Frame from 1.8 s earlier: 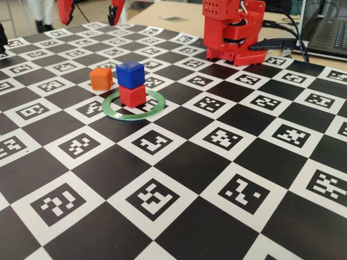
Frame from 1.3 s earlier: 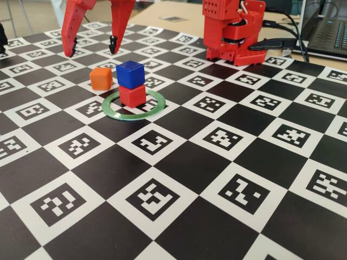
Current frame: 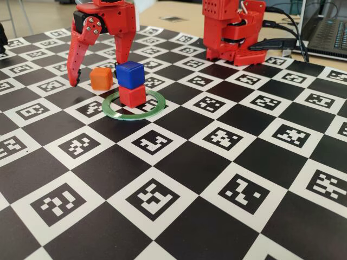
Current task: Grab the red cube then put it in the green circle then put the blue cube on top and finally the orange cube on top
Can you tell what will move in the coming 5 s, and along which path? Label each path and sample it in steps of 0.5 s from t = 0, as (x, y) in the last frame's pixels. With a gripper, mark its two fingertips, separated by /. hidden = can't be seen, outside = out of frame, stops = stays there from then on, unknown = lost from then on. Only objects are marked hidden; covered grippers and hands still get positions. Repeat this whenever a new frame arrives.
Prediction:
orange cube: (101, 79) (101, 79) (101, 79) (101, 79) (101, 79) (101, 79) (102, 79) (101, 72) (98, 62) (95, 51) (86, 26)
red robot gripper: (74, 86)/(119, 80) (73, 85)/(120, 80) (74, 85)/(124, 80) (74, 82)/(125, 80) (71, 80)/(121, 80) (73, 80)/(121, 83) (85, 84)/(122, 84) (91, 80)/(119, 78) (87, 69)/(115, 68) (83, 58)/(110, 57) (73, 35)/(101, 34)

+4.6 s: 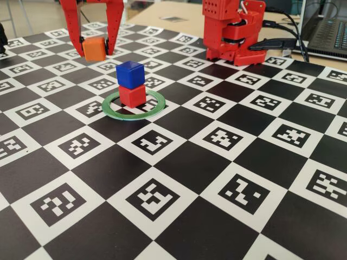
orange cube: (94, 49) (85, 20) hidden hidden (129, 1) (141, 22) (134, 38) (124, 44) (124, 44) (126, 49) (127, 50)
red robot gripper: (82, 56)/(109, 55) (71, 29)/(100, 28) outside outside (112, 7)/(142, 2) (126, 35)/(149, 27) (118, 51)/(143, 43) (108, 56)/(134, 49) (107, 56)/(133, 49) (111, 62)/(135, 54) (112, 62)/(136, 54)

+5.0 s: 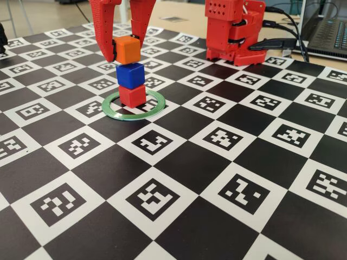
red robot gripper: (112, 62)/(136, 54) (114, 63)/(138, 55) (116, 64)/(139, 56) (115, 66)/(139, 57) (115, 66)/(139, 58) (115, 67)/(139, 58) (114, 68)/(141, 59) (110, 70)/(142, 59) (99, 66)/(143, 56) (98, 44)/(143, 39) (98, 22)/(144, 22)

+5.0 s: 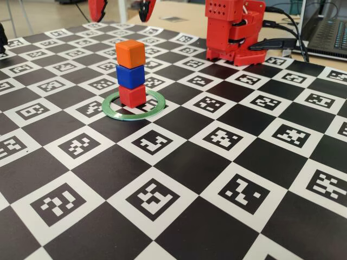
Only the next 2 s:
red robot gripper: (98, 22)/(144, 22) (120, 16)/(145, 17) (143, 11)/(145, 11) (166, 46)/(165, 46) (184, 70)/(182, 69)

